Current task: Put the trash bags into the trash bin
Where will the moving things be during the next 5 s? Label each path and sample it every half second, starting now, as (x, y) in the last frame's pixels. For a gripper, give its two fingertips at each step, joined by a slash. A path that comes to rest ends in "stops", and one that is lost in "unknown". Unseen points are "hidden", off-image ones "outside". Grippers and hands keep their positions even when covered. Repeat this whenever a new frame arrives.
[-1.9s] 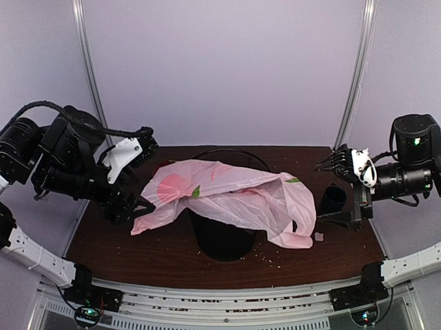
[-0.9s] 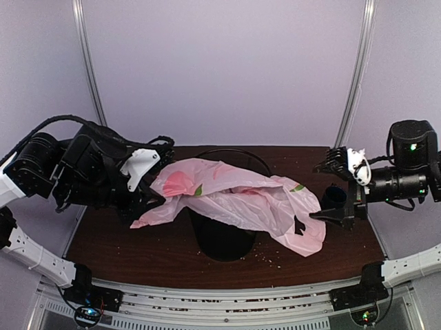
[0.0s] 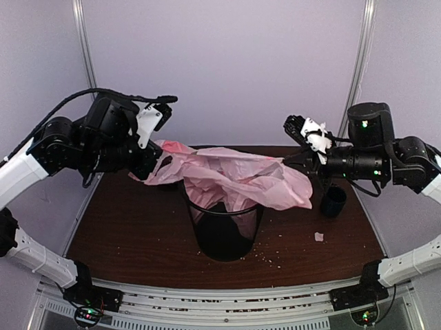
pink plastic trash bag: (229, 180) (227, 175) (227, 180) (228, 192) (222, 189) (218, 188) (217, 189) (219, 190) (221, 190) stops
black mesh trash bin: (226, 204) (226, 204) (228, 209) (232, 217) (230, 219) stops
robot's left gripper: (161, 153)/(161, 153) (179, 134)/(179, 134) (180, 166)/(180, 166) (166, 188)/(170, 190) (132, 169)/(150, 174) (132, 159)/(150, 166) (141, 140)/(155, 147) (142, 164)/(152, 182) (176, 185)/(180, 196) (188, 170)/(195, 194) (201, 166)/(205, 183)
robot's right gripper: (285, 160)/(285, 160) (281, 149)/(281, 149) (275, 164)/(275, 164) (273, 185)/(273, 185) (288, 179)/(296, 170) (299, 151)/(305, 137) (277, 165)/(276, 143) (268, 180)/(263, 159) (264, 170)/(263, 166) (264, 169)/(264, 169) (266, 169)/(266, 169)

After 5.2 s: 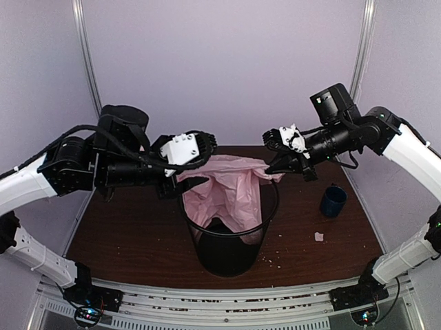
pink plastic trash bag: (223, 190) (224, 191) (225, 193) (223, 198) (212, 192) (201, 184) (198, 175) (203, 168) (201, 173) (199, 177) (201, 178)
black mesh trash bin: (229, 219) (229, 219) (229, 222) (230, 233) (218, 228) (206, 223) (200, 210) (198, 196) stops
robot's left gripper: (199, 154)/(206, 179) (203, 167)/(203, 169) (208, 214)/(208, 214) (211, 229)/(211, 229) (209, 261)/(209, 261) (199, 217)/(199, 217) (196, 173)/(197, 173) (196, 162)/(196, 162) (181, 219)/(181, 219) (179, 221)/(184, 228) (171, 198)/(183, 216)
robot's right gripper: (266, 171)/(266, 171) (266, 173)/(266, 173) (278, 206)/(278, 206) (285, 221)/(285, 221) (283, 240)/(283, 240) (265, 216)/(265, 216) (256, 178)/(256, 178) (253, 174)/(253, 174) (245, 210)/(245, 210) (235, 212)/(234, 208) (253, 216)/(249, 197)

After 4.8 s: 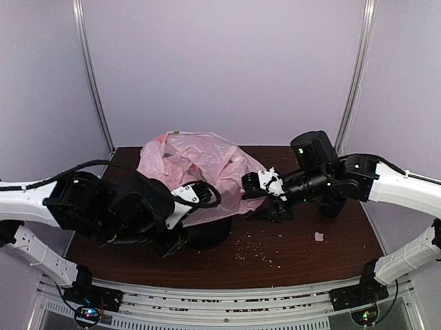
pink plastic trash bag: (201, 177) (202, 179) (202, 179) (201, 171) (202, 164) (206, 165) (209, 165) (219, 167) (224, 174) (222, 178) (221, 179)
black mesh trash bin: (199, 193) (199, 193) (199, 193) (200, 188) (203, 182) (206, 180) (207, 179) (219, 182) (225, 189) (224, 192) (225, 193)
robot's left gripper: (185, 217)/(196, 233) (129, 136)/(152, 147) (140, 163)/(175, 174) (137, 164)/(137, 164) (161, 151)/(161, 151) (173, 142)/(173, 142) (186, 136)/(186, 136) (194, 168)/(194, 168) (193, 185)/(193, 185) (178, 184)/(178, 184) (166, 192)/(176, 193)
robot's right gripper: (245, 219)/(243, 199) (261, 165)/(265, 148) (255, 173)/(263, 159) (254, 179)/(254, 179) (238, 180)/(238, 180) (243, 193)/(243, 193) (244, 194)/(244, 194) (259, 189)/(259, 189) (259, 191)/(259, 191) (266, 193)/(266, 193) (271, 194)/(276, 191)

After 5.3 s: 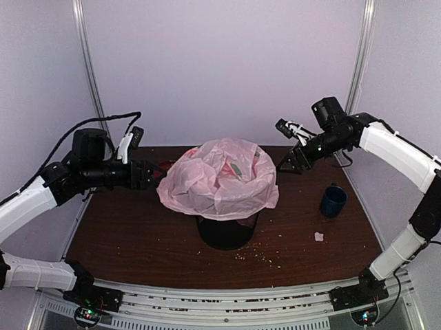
pink plastic trash bag: (220, 180) (220, 181) (223, 185) (227, 190) (230, 188) (230, 188) (229, 190) (229, 189) (230, 184) stops
black mesh trash bin: (226, 195) (226, 195) (225, 195) (223, 196) (228, 198) (229, 200) (228, 202) (227, 203) (230, 203) stops
robot's left gripper: (153, 172)/(166, 174) (164, 175)/(175, 176) (180, 193)/(180, 193) (185, 191)/(185, 191) (178, 183)/(178, 183) (171, 160)/(171, 160) (172, 162)/(172, 162) (173, 166)/(174, 166) (168, 163)/(170, 163) (159, 103)/(167, 104) (208, 160)/(214, 162)
robot's right gripper: (277, 170)/(286, 161) (242, 139)/(244, 135) (222, 195)/(223, 193) (229, 220)/(228, 216) (233, 220)/(232, 212) (235, 195)/(234, 184) (232, 232)/(230, 222) (233, 233)/(231, 221) (232, 207)/(231, 195) (229, 212)/(229, 201) (228, 208)/(229, 197)

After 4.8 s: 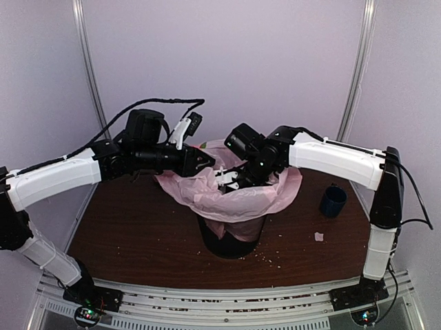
pink plastic trash bag: (230, 185) (239, 179) (241, 175) (241, 175) (238, 173) (238, 174) (238, 174) (236, 174) (234, 174) (230, 178) (229, 183)
robot's left gripper: (208, 160)/(214, 163) (207, 159)/(212, 161) (207, 159)/(212, 160) (200, 154)/(206, 156) (180, 131)/(195, 135) (188, 131)/(205, 141) (215, 132)/(226, 143) (216, 131)/(224, 138) (215, 130)/(215, 130) (216, 149)/(216, 149) (196, 153)/(206, 155)
robot's right gripper: (227, 210)/(227, 200) (234, 185)/(236, 174) (230, 172)/(230, 160) (224, 149)/(224, 148) (220, 93)/(212, 93) (247, 57)/(247, 59) (272, 124)/(274, 116) (260, 129)/(263, 120) (253, 129)/(253, 129) (250, 143)/(250, 143) (259, 151)/(260, 150)

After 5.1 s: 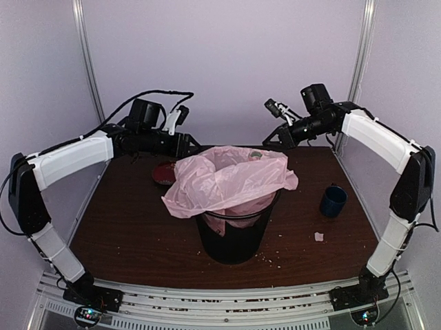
pink plastic trash bag: (229, 184) (229, 185) (229, 185) (230, 186) (231, 187) (234, 186) (234, 186) (235, 189) (235, 195) (244, 187) (252, 178)
black mesh trash bin: (234, 207) (234, 207) (234, 207) (234, 207) (234, 207) (234, 207) (235, 206) (235, 207) (235, 208) (243, 197) (249, 188)
robot's left gripper: (189, 148)/(201, 150) (152, 121)/(166, 128) (177, 207)/(181, 228) (193, 223)/(194, 224) (189, 221)/(189, 221) (186, 207)/(195, 225) (192, 205)/(192, 205) (192, 221)/(192, 221) (194, 234)/(194, 234) (211, 214)/(211, 214) (220, 210)/(220, 210)
robot's right gripper: (264, 144)/(266, 142) (297, 138)/(300, 133) (294, 195)/(294, 180) (279, 206)/(279, 206) (285, 206)/(285, 206) (286, 203)/(286, 203) (285, 204)/(285, 204) (285, 217)/(285, 217) (280, 233)/(280, 233) (274, 218)/(274, 218) (278, 210)/(278, 210)

